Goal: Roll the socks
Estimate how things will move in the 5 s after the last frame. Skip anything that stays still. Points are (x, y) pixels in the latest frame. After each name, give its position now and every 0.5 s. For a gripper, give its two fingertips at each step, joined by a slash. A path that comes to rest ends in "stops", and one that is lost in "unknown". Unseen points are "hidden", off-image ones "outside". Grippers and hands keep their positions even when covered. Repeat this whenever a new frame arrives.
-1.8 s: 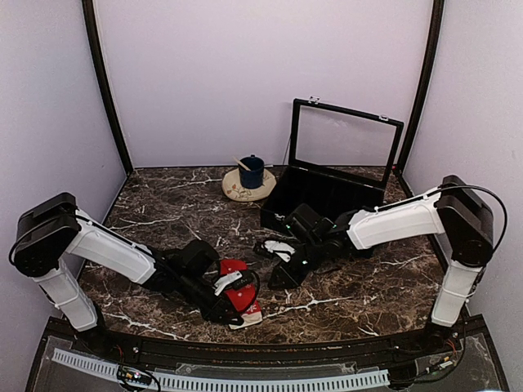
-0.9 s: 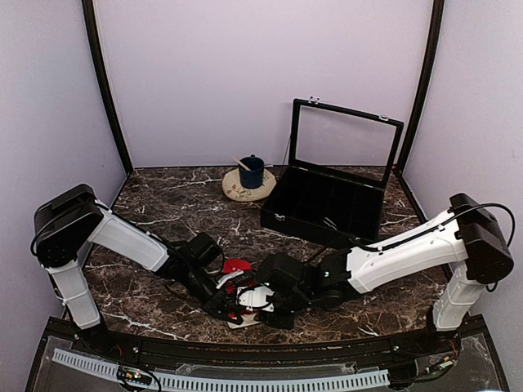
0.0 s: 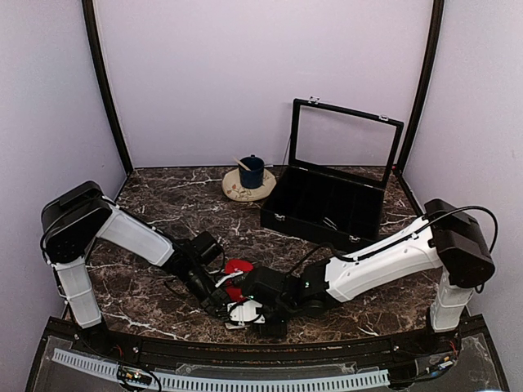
robot's left gripper: (237, 323)/(237, 323) (235, 322)/(236, 323) (226, 312)/(229, 315) (219, 289)/(224, 294) (217, 287)/(222, 295) (228, 296)/(232, 309) (238, 310)/(239, 324) (237, 309)/(238, 324) (239, 311)/(240, 324) (241, 317)/(241, 322) (242, 320)/(242, 322)
robot's right gripper: (252, 328)/(251, 316) (251, 324)/(251, 321) (252, 323)/(252, 320) (255, 317)/(255, 315) (256, 316)/(256, 315) (258, 317)/(258, 316) stops

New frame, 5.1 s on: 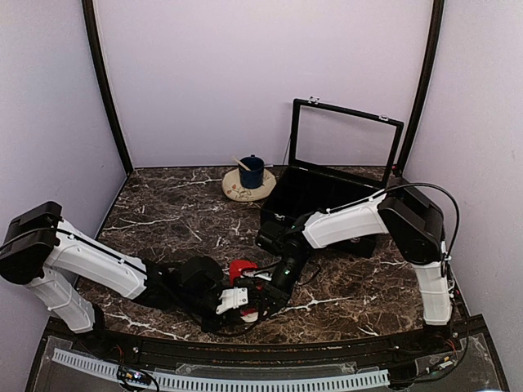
robot's left gripper: (242, 320)/(242, 323) (241, 319)/(242, 322) (238, 316)/(239, 318) (237, 318)/(237, 319) (238, 319)/(238, 320) (236, 319)/(237, 320) (236, 319)/(236, 319) (236, 318)/(236, 319) (236, 318)/(236, 319) (234, 318)/(234, 319) (228, 309)/(231, 311)
robot's right gripper: (261, 318)/(263, 316) (260, 315)/(263, 312) (262, 304)/(265, 301) (266, 296)/(269, 293) (271, 290)/(274, 284) (267, 309)/(269, 301) (258, 321)/(258, 311) (254, 320)/(254, 310) (253, 320)/(253, 313) (251, 318)/(251, 314) (246, 318)/(246, 316)

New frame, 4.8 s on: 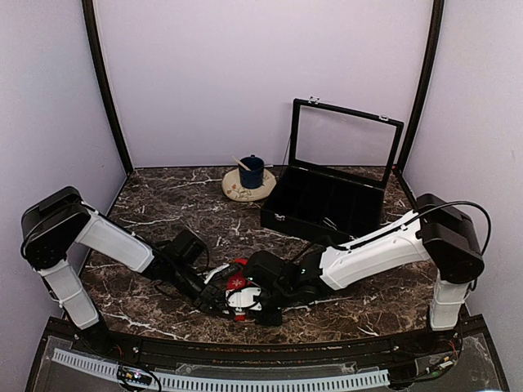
robot's left gripper: (230, 313)/(232, 315) (220, 296)/(226, 300) (204, 287)/(212, 291) (200, 283)/(207, 289) (209, 291)/(215, 302) (223, 302)/(227, 315) (231, 309)/(233, 324) (234, 311)/(235, 324) (235, 316)/(235, 321) stops

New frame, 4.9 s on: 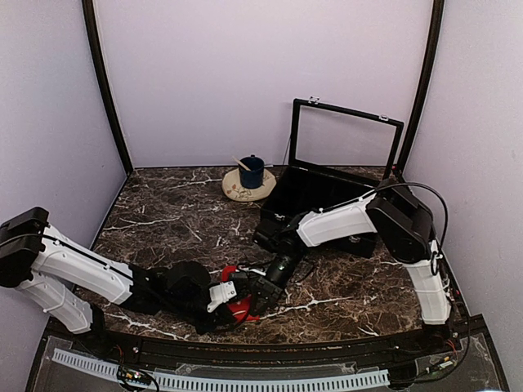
robot's left gripper: (234, 317)/(234, 320) (231, 320)/(232, 323) (229, 320)/(231, 322) (232, 320)/(234, 322) (232, 323)/(233, 324) (232, 323)/(233, 324) (233, 324)/(233, 325) (232, 324)/(233, 325) (225, 313)/(229, 315) (213, 298)/(219, 302) (204, 289)/(210, 294)
robot's right gripper: (253, 314)/(254, 312) (257, 303)/(258, 301) (268, 298)/(271, 295) (266, 309)/(267, 304) (260, 317)/(261, 310) (249, 324)/(249, 311) (251, 327)/(250, 314) (249, 322)/(249, 318) (249, 321)/(249, 319) stops

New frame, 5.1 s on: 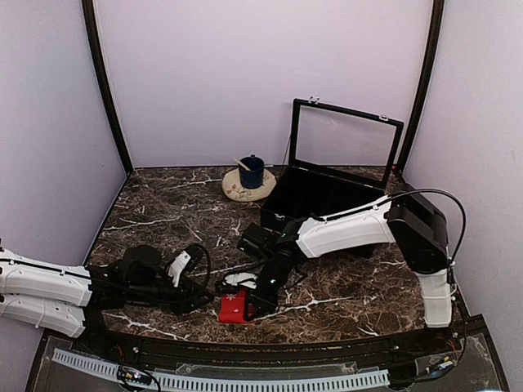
robot's left gripper: (208, 292)/(213, 298) (213, 301)/(218, 310) (228, 307)/(232, 318) (232, 310)/(235, 323) (232, 311)/(235, 323) (234, 314)/(236, 321) (235, 317)/(236, 321) (237, 321)/(238, 324) (238, 323)/(239, 325) (233, 321)/(234, 322) (233, 322)/(234, 323)
robot's right gripper: (246, 318)/(246, 317) (247, 317)/(247, 316) (248, 316)/(248, 315) (248, 316)/(248, 315) (248, 316)/(249, 315) (249, 316)/(249, 315) (249, 316)/(249, 315) (251, 315)/(252, 313) (253, 299)/(254, 297) (266, 292)/(268, 288) (257, 311)/(258, 302)

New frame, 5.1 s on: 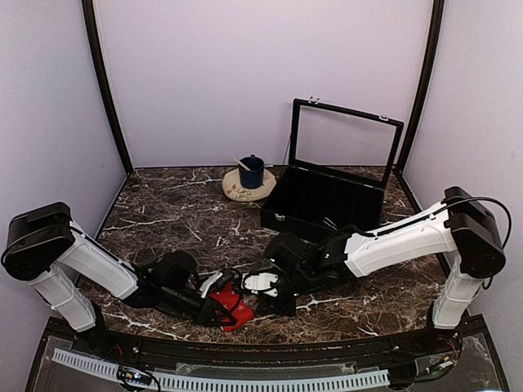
robot's left gripper: (233, 322)/(234, 323) (232, 325)/(233, 326) (233, 327)/(234, 327) (232, 328)/(232, 329) (231, 329)/(232, 329) (226, 326)/(228, 327) (213, 310)/(220, 312) (197, 288)/(205, 292) (199, 293)/(205, 300) (210, 307)/(215, 317) (227, 313)/(231, 325)
robot's right gripper: (257, 313)/(258, 303) (247, 325)/(247, 312) (245, 330)/(244, 317) (243, 329)/(242, 319) (241, 331)/(240, 321) (237, 328)/(237, 324) (235, 327)/(236, 323) (236, 326)/(237, 324) (238, 325)/(238, 323) (240, 324)/(240, 322) (242, 323)/(243, 321)

